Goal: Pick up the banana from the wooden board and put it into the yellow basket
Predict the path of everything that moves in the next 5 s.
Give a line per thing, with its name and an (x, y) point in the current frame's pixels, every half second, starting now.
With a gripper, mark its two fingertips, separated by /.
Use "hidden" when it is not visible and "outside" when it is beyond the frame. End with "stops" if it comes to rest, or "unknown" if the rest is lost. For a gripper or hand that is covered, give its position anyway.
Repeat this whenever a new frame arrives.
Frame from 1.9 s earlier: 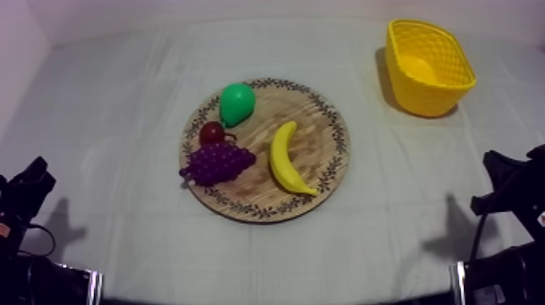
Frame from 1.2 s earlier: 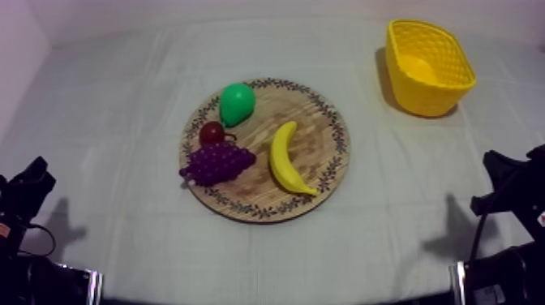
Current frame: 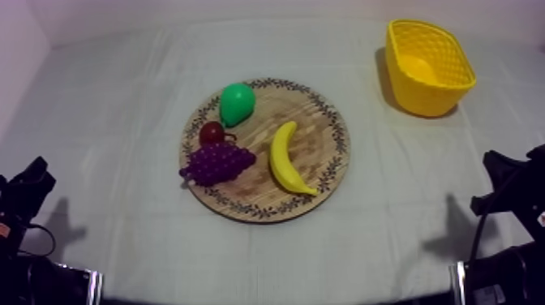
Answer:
robot's right gripper: (487, 156)/(488, 156) (487, 156)/(488, 156) (488, 156)/(488, 156) (489, 147)/(490, 147) (508, 102)/(508, 102) (512, 44)/(512, 44) (469, 22)/(470, 22) (394, 32)/(395, 31) (326, 69)/(327, 68) (308, 77)/(309, 76) (279, 103)/(324, 85)

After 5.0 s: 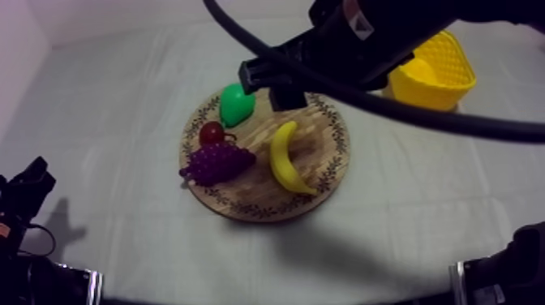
yellow banana: (284, 161) (284, 161) (284, 161) (284, 161) (284, 161) (283, 158) (305, 138) (331, 104) (368, 53) (407, 30) (439, 42)
robot's right gripper: (276, 105)/(326, 86) (260, 121)/(333, 96) (257, 133)/(319, 111) (253, 152)/(309, 130) (257, 153)/(302, 135) (265, 151)/(290, 141) (282, 137)/(299, 131) (302, 95)/(322, 91) (341, 32)/(361, 30) (387, 2)/(406, 4) (422, 13)/(438, 16)

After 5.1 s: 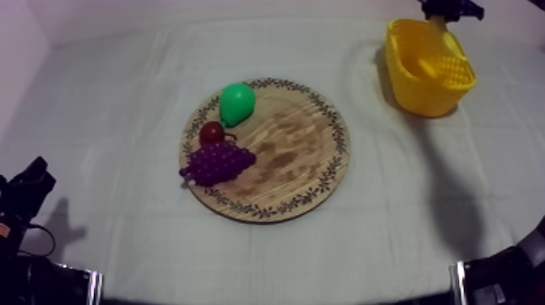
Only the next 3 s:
yellow banana: (443, 43) (433, 67) (429, 75) stops
robot's right gripper: (425, 17)/(440, 20) (420, 34)/(454, 39) (453, 24)/(466, 28) (500, 41)/(504, 43) (499, 100)/(504, 101) (478, 144)/(482, 143) (481, 157)/(482, 157)

